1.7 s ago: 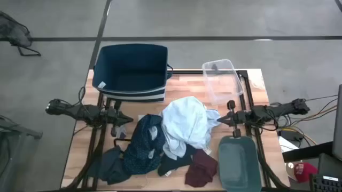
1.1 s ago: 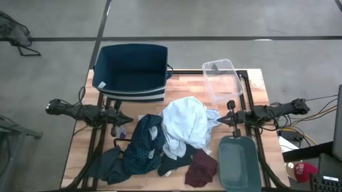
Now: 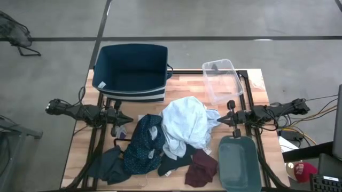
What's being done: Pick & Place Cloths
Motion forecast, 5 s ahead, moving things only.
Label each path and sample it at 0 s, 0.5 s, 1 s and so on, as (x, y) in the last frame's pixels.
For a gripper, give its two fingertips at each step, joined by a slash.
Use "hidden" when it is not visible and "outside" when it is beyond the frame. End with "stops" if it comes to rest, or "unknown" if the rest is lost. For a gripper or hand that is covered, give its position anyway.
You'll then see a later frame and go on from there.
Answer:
robot's right gripper: (217, 120)/(217, 120) (219, 117)/(219, 117) (226, 107)/(226, 107) (227, 105)/(227, 105) (216, 117)/(216, 117) (206, 129)/(206, 129) (201, 156)/(201, 154) (198, 167)/(196, 157) (197, 173)/(196, 163) (198, 173)/(198, 166) (199, 166)/(199, 165)

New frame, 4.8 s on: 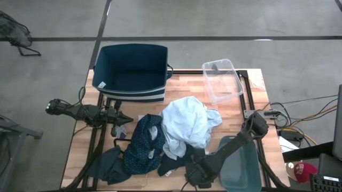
maroon cloth: (201, 168) (210, 164) (219, 160) (227, 156) stops
robot's right gripper: (199, 170)/(199, 169) (201, 156)/(201, 155) (216, 155)/(216, 154) (234, 153)/(234, 152) (240, 154)/(241, 153) (238, 154)/(240, 151) (236, 156)/(239, 150) (229, 153)/(232, 146) (203, 172)/(202, 165) (191, 167)/(190, 162) (183, 171)/(182, 163)

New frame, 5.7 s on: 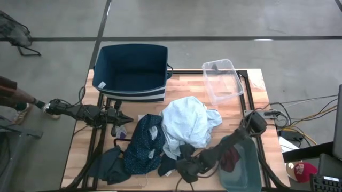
dark navy garment with tag: (176, 161) (175, 161) (177, 159) (186, 149) (205, 136) (231, 130) (242, 152) (239, 170) (237, 172) stops
robot's right gripper: (180, 165)/(179, 160) (180, 162)/(180, 162) (185, 152)/(185, 152) (193, 137)/(193, 136) (213, 116)/(213, 116) (247, 115)/(247, 115) (262, 143)/(262, 143) (249, 161)/(249, 161) (249, 158)/(249, 158) (247, 154)/(247, 154) (241, 154)/(241, 153)

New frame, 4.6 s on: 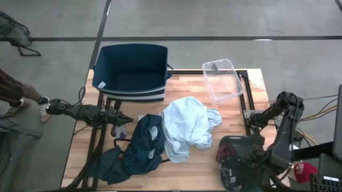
robot's left gripper: (133, 120)/(133, 121) (133, 120)/(133, 121) (133, 120)/(133, 121) (133, 120)/(133, 121) (133, 120)/(133, 121) (134, 119)/(134, 120) (133, 112)/(133, 113) (131, 114)/(131, 115) (142, 119)/(140, 127) (144, 129)/(144, 140) (145, 142)/(145, 152)
robot's right gripper: (244, 154)/(244, 154) (241, 152)/(241, 150) (229, 153)/(231, 146) (205, 154)/(205, 147) (197, 150)/(197, 150) (190, 144)/(190, 144) (206, 123)/(206, 123) (215, 121)/(215, 121) (213, 124)/(213, 124) stops

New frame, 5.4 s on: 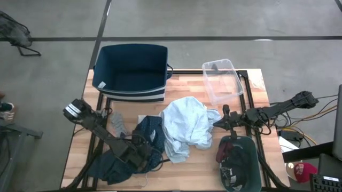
navy polka-dot shirt: (146, 146) (149, 143) (148, 140) (147, 122) (136, 92) (125, 75) (124, 77) (126, 87) (126, 92) stops
robot's left gripper: (146, 142)/(146, 151) (147, 146)/(147, 146) (145, 131)/(146, 132) (145, 102)/(145, 103) (125, 50)/(126, 51) (109, 24)/(110, 25) (128, 25)/(130, 26) (126, 51)/(131, 55) (138, 67)/(143, 75) (142, 97)/(144, 105) (133, 114)/(135, 122)

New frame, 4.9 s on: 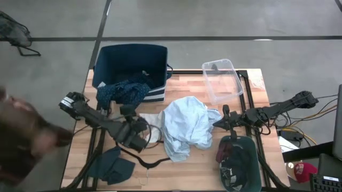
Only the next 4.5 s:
navy polka-dot shirt: (126, 91) (126, 91) (125, 90) (126, 88) (130, 89) (134, 89) (134, 87) (134, 84) stops
robot's left gripper: (136, 113)/(137, 121) (128, 103)/(130, 109) (135, 99)/(135, 104) (136, 89)/(137, 90) (132, 86)/(132, 86) (140, 119)/(140, 119) (131, 103)/(131, 103) (125, 78)/(125, 78) (132, 104)/(132, 104) (121, 140)/(121, 140)

